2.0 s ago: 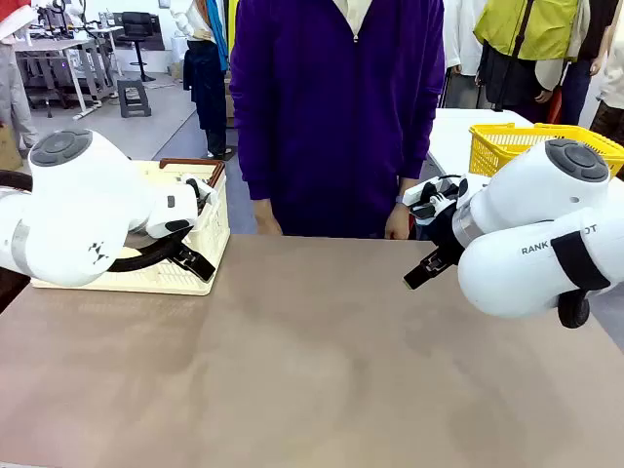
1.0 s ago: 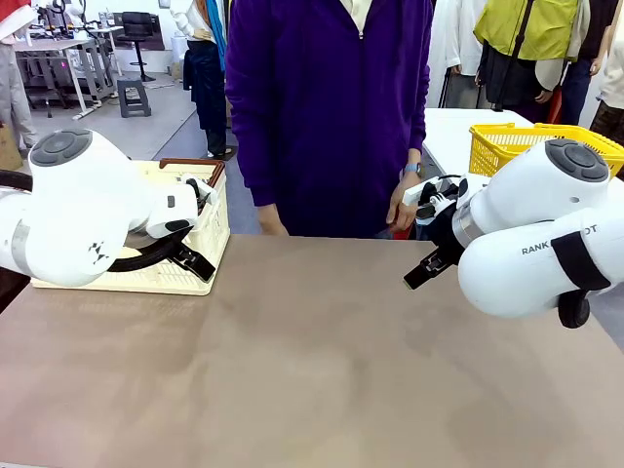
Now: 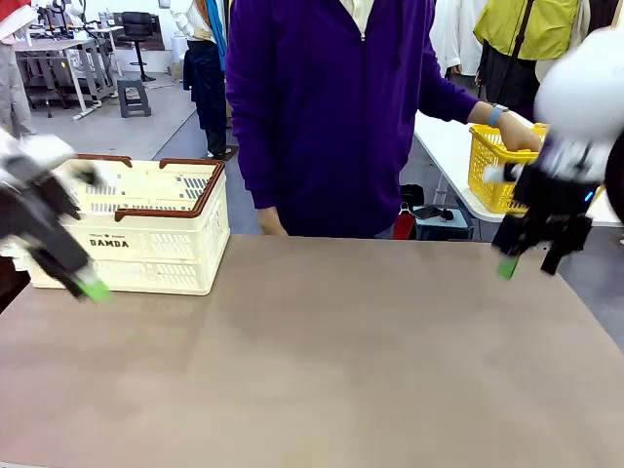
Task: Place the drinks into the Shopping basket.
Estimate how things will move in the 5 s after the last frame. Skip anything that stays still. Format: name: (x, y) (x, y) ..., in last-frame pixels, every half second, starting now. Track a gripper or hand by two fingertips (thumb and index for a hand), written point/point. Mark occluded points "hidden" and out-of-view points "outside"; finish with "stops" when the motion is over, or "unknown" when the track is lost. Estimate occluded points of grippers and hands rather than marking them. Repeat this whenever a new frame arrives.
blue drink can: hidden hidden (471, 95) (392, 93) (390, 137) (439, 226) (522, 346) (524, 347) (526, 348) stops
hand on the left: (287, 240)/(280, 252) (287, 239)/(280, 251) (287, 239)/(281, 251) (284, 237)/(277, 249) (280, 236)/(274, 246) (280, 234)/(274, 241) (283, 233)/(276, 235) stops
hand on the right: (517, 155)/(533, 159) (498, 124)/(515, 126) (479, 93)/(497, 92) (400, 72)/(394, 78) (380, 129)/(381, 146) (419, 223)/(439, 242) (498, 342)/(542, 359) (496, 342)/(546, 361) (494, 341)/(550, 362) (493, 340)/(554, 363) (483, 324)/(538, 345)
robot's left gripper: (108, 310)/(92, 303) (122, 319)/(103, 310) (125, 318)/(106, 308) outside outside outside stops
robot's right gripper: (544, 276)/(502, 280) (535, 282)/(495, 288) (537, 283)/(496, 289) outside/(616, 268) outside outside outside outside outside outside outside

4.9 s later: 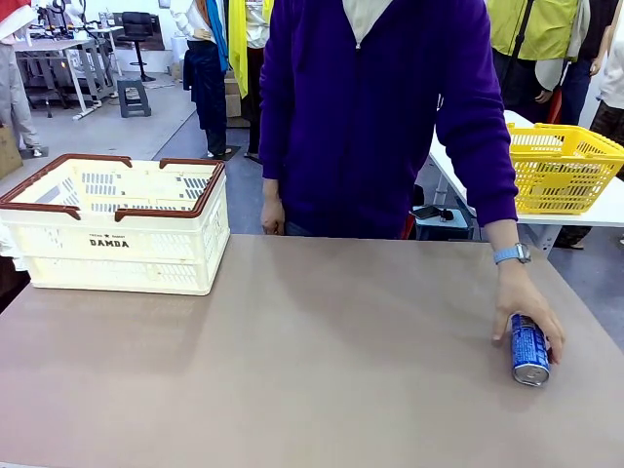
bright green Chilsung can: hidden hidden hidden hidden hidden hidden hidden hidden (491, 105) (350, 134) (319, 205)
hand on the left: (281, 233)/(274, 235) (278, 234)/(272, 237) (267, 234)/(261, 241) (249, 234)/(241, 243) (245, 234)/(238, 243) (258, 236)/(251, 246) (301, 238)/(294, 249) (309, 236)/(302, 246) (316, 235)/(309, 244) (335, 123)/(371, 157) (333, 196)/(325, 221)
hand on the right: (495, 339)/(557, 362) (433, 265)/(461, 280) (389, 228)/(397, 237) (359, 237)/(369, 243) (365, 237)/(373, 241) (423, 176)/(429, 182) (534, 155)/(553, 154) (507, 120)/(531, 121) (479, 86)/(509, 89) (359, 122)/(347, 127) (380, 234)/(392, 238)
robot's right gripper: outside outside outside outside (598, 333)/(540, 315) (597, 334)/(540, 315) (560, 357)/(507, 337) (557, 361)/(505, 342) (555, 366)/(505, 347) (542, 365)/(512, 354) (543, 362)/(514, 352)

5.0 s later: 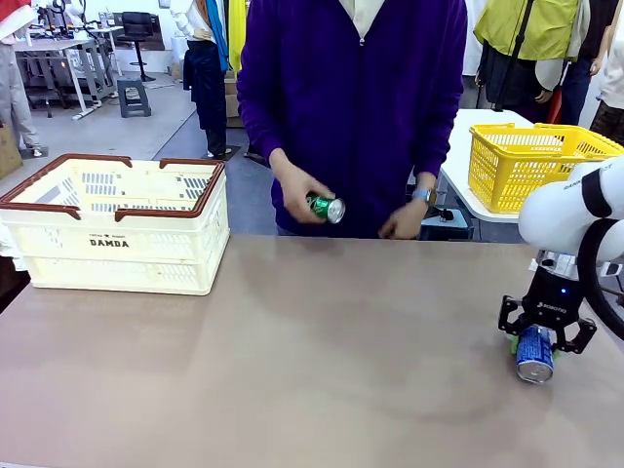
blue drink can: (533, 347) (532, 308) (391, 339) (576, 309) (524, 309) (460, 312) (463, 302) (474, 295) (369, 340) (321, 371) (307, 384)
bright green Chilsung can: (319, 205) (227, 338) (190, 391) (185, 395) (183, 397) stops
hand on the left: (333, 196)/(325, 221) (248, 331)/(211, 355) (208, 373)/(181, 415) (208, 380)/(173, 431) (208, 381)/(171, 433) (207, 377)/(168, 425) (244, 256)/(215, 279) (257, 213)/(244, 223) outside (249, 234)/(241, 243) (256, 234)/(249, 243)
hand on the right: (380, 234)/(392, 238) (400, 238)/(408, 241) outside (387, 229)/(396, 231) (387, 229)/(395, 231) (386, 230)/(394, 233) (382, 235)/(391, 241) (365, 237)/(374, 244) outside outside outside
robot's right gripper: (543, 362)/(514, 352) (533, 318)/(503, 319) (403, 348)/(379, 361) (574, 327)/(547, 323) (587, 333)/(560, 324) (459, 329)/(435, 327) (450, 319)/(425, 314) (506, 308)/(482, 296) (371, 355)/(345, 353) (324, 395)/(298, 401) (321, 386)/(293, 392)

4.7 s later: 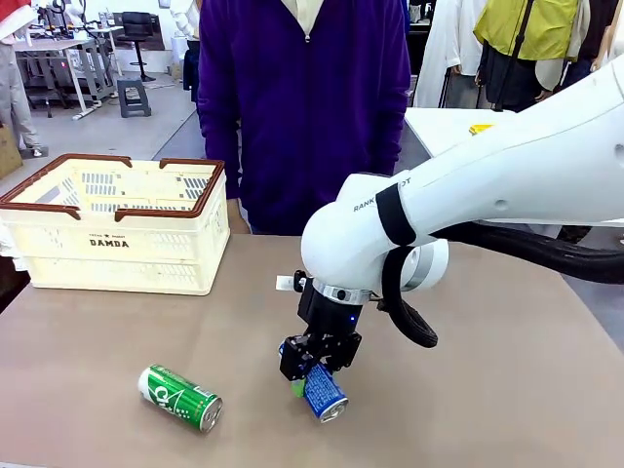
blue drink can: (313, 380) (303, 386) (293, 392) stops
hand on the left: (249, 234)/(241, 243) (262, 234)/(254, 244) (275, 235)/(268, 244) (280, 235)/(273, 245) stops
robot's left gripper: outside outside outside outside outside outside outside outside outside (160, 233)/(111, 243) (258, 336)/(202, 325)
robot's right gripper: (321, 391)/(296, 397) (325, 383)/(289, 390) (329, 378)/(286, 386) (329, 378)/(286, 386) (339, 364)/(294, 369) (499, 306)/(472, 278) outside outside outside stops

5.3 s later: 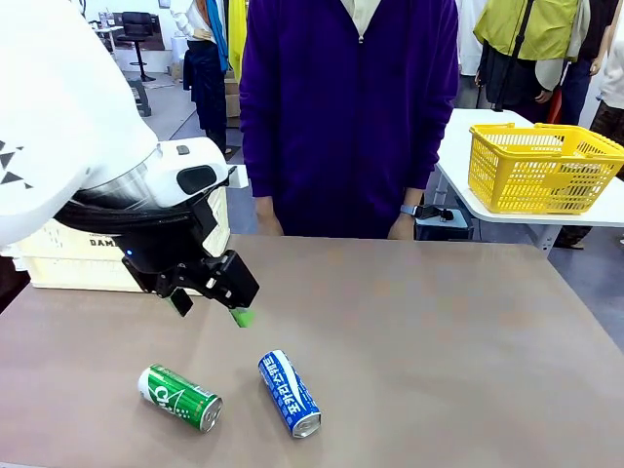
blue drink can: (289, 394) (289, 394) (289, 394) (289, 394) (289, 394) (289, 392) (289, 385) (289, 377) (283, 362) (253, 314) (210, 252)
dark green and white can: hidden hidden hidden hidden hidden hidden hidden hidden (564, 126) (529, 207) (509, 257)
hand on the right: (388, 238)/(398, 247) (388, 238)/(398, 246) (388, 237)/(398, 246) (405, 226)/(415, 234) (488, 174)/(501, 178) (555, 132)/(570, 132) (556, 129)/(572, 127) (558, 126)/(574, 122) (551, 139)/(570, 134) (513, 214)/(542, 213) (484, 261)/(517, 257)
robot's left gripper: (248, 323)/(192, 310) (325, 339)/(264, 339) (335, 357)/(278, 351) (338, 359)/(280, 353) (325, 347)/(273, 362) (316, 377)/(265, 393) (317, 391)/(272, 407) (306, 391)/(281, 399) (297, 357)/(273, 364) (265, 279)/(235, 285) (262, 281)/(232, 287)

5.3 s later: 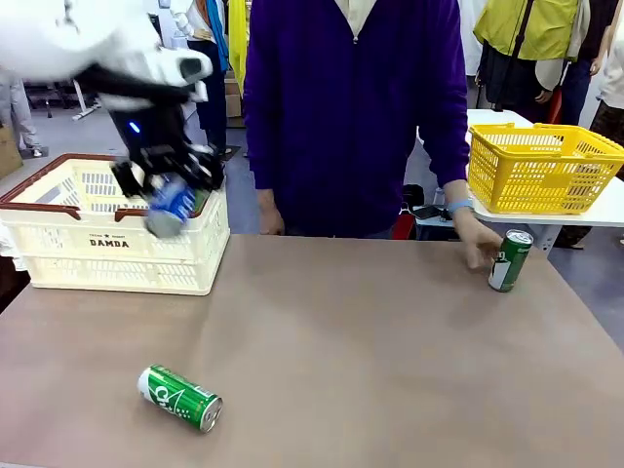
blue drink can: (174, 203) (120, 158) (117, 153) (129, 166) (148, 186) (160, 201) (169, 228) (171, 252) (173, 255) (178, 258) (182, 259)
hand on the left: (282, 232)/(275, 235) (272, 233)/(265, 240) (255, 234)/(248, 242) (244, 233)/(236, 242) (242, 233)/(235, 242) (259, 234)/(252, 244) (281, 235)/(274, 245) (289, 235)/(281, 245) (293, 235)/(285, 243) stops
hand on the right: (475, 264)/(503, 253) (389, 226)/(397, 235) (367, 234)/(377, 241) (360, 238)/(370, 245) (363, 238)/(373, 246) (374, 238)/(384, 245) (386, 234)/(395, 241) (461, 190)/(472, 193) (571, 143)/(588, 141) (573, 159)/(593, 156) (567, 156)/(584, 154)
robot's left gripper: (202, 215)/(176, 217) (140, 173)/(117, 177) (142, 170)/(120, 173) (152, 175)/(133, 178) (166, 198)/(147, 200) (180, 212)/(162, 213) (186, 226)/(167, 227) (185, 216)/(149, 216) (184, 208)/(146, 209) (139, 133)/(107, 151) (14, 95)/(40, 145)

